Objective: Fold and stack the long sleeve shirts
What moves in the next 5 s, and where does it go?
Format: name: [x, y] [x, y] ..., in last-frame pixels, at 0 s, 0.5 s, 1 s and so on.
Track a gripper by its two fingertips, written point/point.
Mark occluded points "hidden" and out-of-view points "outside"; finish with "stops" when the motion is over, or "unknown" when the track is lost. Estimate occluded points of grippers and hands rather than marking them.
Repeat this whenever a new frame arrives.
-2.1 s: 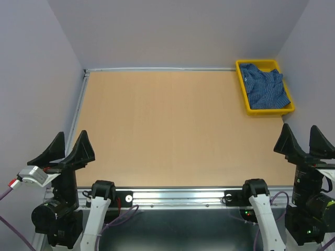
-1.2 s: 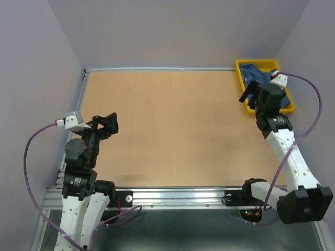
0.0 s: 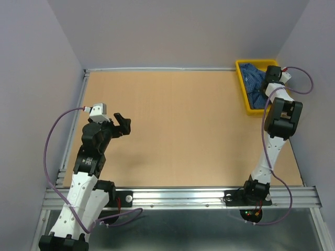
blue checked long sleeve shirt: [263, 88] [256, 53] [200, 59] [159, 97] [155, 110] [155, 110] [155, 108] [155, 103] [155, 99] [156, 102] [156, 118]
robot's left gripper: [113, 121]/[129, 119] [112, 121]/[129, 119] [110, 120]/[127, 118] [112, 127]/[127, 122] [111, 137]/[124, 126] [105, 144]/[113, 132] [112, 138]/[118, 130] [117, 137]/[117, 137] [111, 127]/[111, 127] [96, 77]/[96, 77] [97, 131]/[97, 131]
robot's right gripper: [267, 95]/[267, 95] [265, 46]/[265, 46] [211, 23]/[211, 23] [169, 111]/[184, 109] [186, 116]/[202, 115] [206, 122]/[220, 124] [205, 124]/[218, 127] [195, 123]/[206, 127] [197, 125]/[197, 125] [214, 93]/[214, 93] [207, 150]/[218, 152]

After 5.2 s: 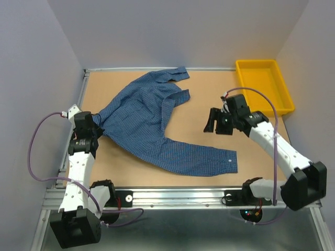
blue checked long sleeve shirt: [156, 125] [156, 125] [156, 126] [156, 126] [156, 118] [157, 117] [157, 122] [158, 125] [158, 123] [157, 119] [157, 119]
robot's left gripper: [96, 130]/[96, 130] [99, 128]/[99, 128] [101, 128]/[101, 128] [101, 128]/[101, 128] [97, 107]/[97, 107] [99, 126]/[99, 126] [88, 121]/[101, 110] [109, 132]/[120, 122] [112, 119]/[121, 109] [118, 102]/[130, 93] [101, 139]/[110, 129]
robot's right gripper: [204, 130]/[214, 132] [192, 94]/[203, 102] [186, 87]/[193, 96] [187, 92]/[187, 92] [200, 74]/[200, 74] [221, 122]/[224, 125] [216, 119]/[227, 124] [212, 126]/[221, 129] [207, 134]/[215, 137] [201, 132]/[213, 136] [203, 126]/[214, 131]

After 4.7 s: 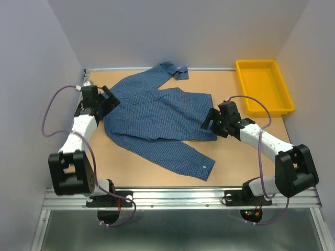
robot's left gripper: [106, 113]/[118, 102] [104, 141]/[112, 131] [108, 141]/[113, 136] [111, 139]/[111, 139] [101, 125]/[101, 125] [106, 140]/[114, 132] [109, 138]/[113, 134] [108, 135]/[108, 135] [97, 130]/[97, 130] [92, 126]/[106, 118] [141, 117]/[151, 115]
robot's right gripper: [202, 127]/[214, 132] [203, 126]/[214, 131] [207, 134]/[218, 139] [212, 136]/[218, 139] [214, 135]/[214, 135] [217, 134]/[217, 134] [217, 136]/[217, 136] [218, 133]/[218, 133] [219, 135]/[219, 135] [212, 143]/[222, 146] [215, 101]/[224, 105]

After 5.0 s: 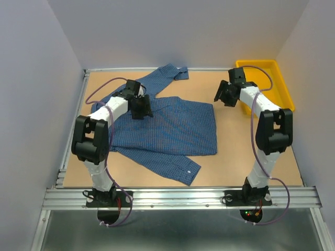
blue checked long sleeve shirt: [156, 125] [157, 125] [155, 129] [154, 128] [153, 131] [153, 132] [154, 132] [150, 136] [148, 142] [147, 143] [155, 140]
robot's left gripper: [144, 118]/[153, 116] [153, 131]/[157, 130] [151, 136]/[155, 135] [150, 138]/[153, 137] [147, 142]/[151, 141] [146, 143]/[152, 142] [156, 132]/[161, 132] [151, 152]/[155, 152] [149, 155]/[154, 154] [150, 154]/[154, 154] [149, 152]/[155, 151]
robot's right gripper: [214, 101]/[224, 105] [202, 101]/[210, 104] [197, 111]/[197, 111] [204, 97]/[213, 97] [217, 118]/[231, 122] [212, 111]/[219, 113] [203, 113]/[210, 115] [203, 125]/[210, 127] [208, 127]/[214, 128] [214, 133]/[214, 133] [214, 102]/[217, 102]

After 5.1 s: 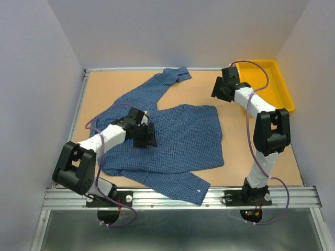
robot's left gripper: [146, 146]/[157, 145] [124, 99]/[139, 96] [124, 104]/[135, 102] [123, 100]/[127, 99] [108, 98]/[112, 95] [106, 102]/[116, 94] [143, 120]/[157, 117] [145, 142]/[159, 140] [145, 144]/[158, 142] stops
robot's right gripper: [214, 96]/[222, 99] [198, 128]/[209, 130] [197, 142]/[208, 144] [200, 148]/[211, 151] [204, 147]/[215, 152] [209, 150]/[221, 154] [205, 100]/[215, 99] [197, 106]/[204, 103] [198, 109]/[198, 109] [197, 91]/[197, 91] [204, 122]/[217, 119]

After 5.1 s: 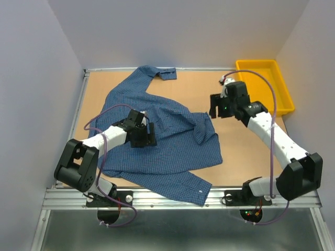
robot's left gripper: [143, 146]/[156, 144] [143, 147]/[156, 145] [143, 147]/[156, 145] [143, 147]/[156, 145] [145, 149]/[158, 147] [144, 126]/[159, 123] [136, 105]/[148, 100] [130, 101]/[140, 95] [117, 101]/[126, 93] [121, 111]/[133, 103] [124, 133]/[136, 126]
robot's right gripper: [209, 114]/[221, 112] [202, 110]/[210, 113] [198, 112]/[204, 116] [200, 111]/[200, 111] [215, 82]/[216, 82] [215, 88]/[224, 93] [202, 133]/[213, 138] [203, 143]/[213, 149] [213, 149]/[225, 155] [201, 118]/[213, 120] [194, 121]/[202, 121]

